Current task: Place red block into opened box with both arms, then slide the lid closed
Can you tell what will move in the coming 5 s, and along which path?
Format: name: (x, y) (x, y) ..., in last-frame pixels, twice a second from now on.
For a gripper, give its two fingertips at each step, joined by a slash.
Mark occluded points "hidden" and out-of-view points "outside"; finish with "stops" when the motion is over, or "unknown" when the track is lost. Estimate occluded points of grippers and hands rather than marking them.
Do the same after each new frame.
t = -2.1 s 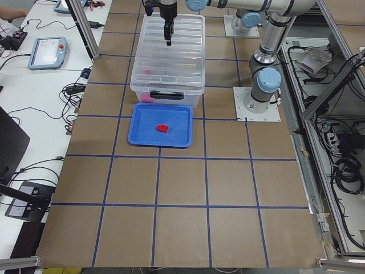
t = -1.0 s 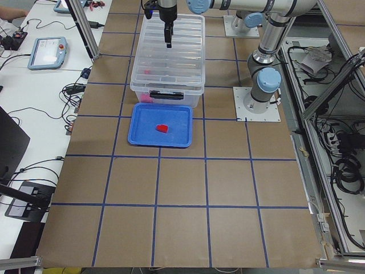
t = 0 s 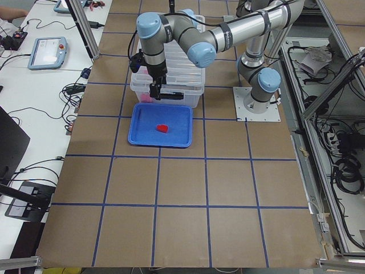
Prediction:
red block: (162, 128) (162, 128) (162, 128) (162, 128) (162, 128) (162, 128) (162, 128) (159, 124) (157, 119) (154, 97) (151, 66)
clear plastic lid: (171, 49) (171, 45) (171, 40) (172, 34) (172, 30) stops
robot's left gripper: (159, 101)/(164, 86) (155, 124)/(160, 109) (155, 130)/(158, 115) (155, 134)/(158, 119) (156, 132)/(158, 117) (158, 132)/(160, 118) (159, 133)/(161, 119) (162, 132)/(163, 126) (159, 126)/(160, 121) (149, 101)/(150, 96) (151, 71)/(152, 66)
robot's right gripper: (173, 17)/(172, 8) (173, 15)/(172, 5) (172, 10)/outside (172, 5)/outside (172, 1)/outside outside outside outside outside stops

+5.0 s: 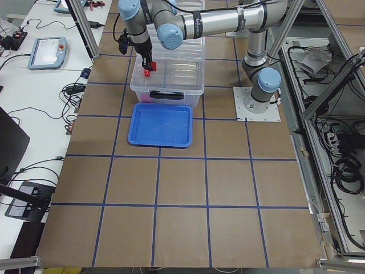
red block: (151, 66) (160, 67) (163, 73) (165, 80) (167, 85) (170, 87) stops
robot's left gripper: (151, 71)/(152, 66) (162, 70)/(161, 65) (165, 78)/(165, 73) (167, 84)/(167, 79) (168, 89)/(168, 85) (171, 92)/(171, 87) (172, 92)/(172, 88) (172, 94)/(171, 84) (168, 87)/(168, 74) (163, 66)/(163, 52) (169, 48)/(169, 37)

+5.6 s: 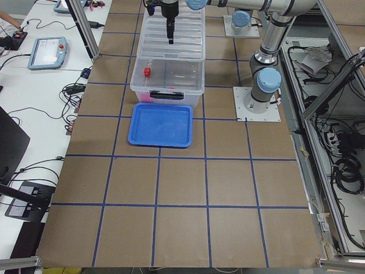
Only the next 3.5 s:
clear plastic lid: (173, 28) (172, 33) (172, 41) (171, 46) stops
robot's right gripper: (180, 1)/outside (178, 5)/outside (175, 11)/(176, 5) (174, 16)/(174, 9) (172, 12)/(172, 5) outside outside outside

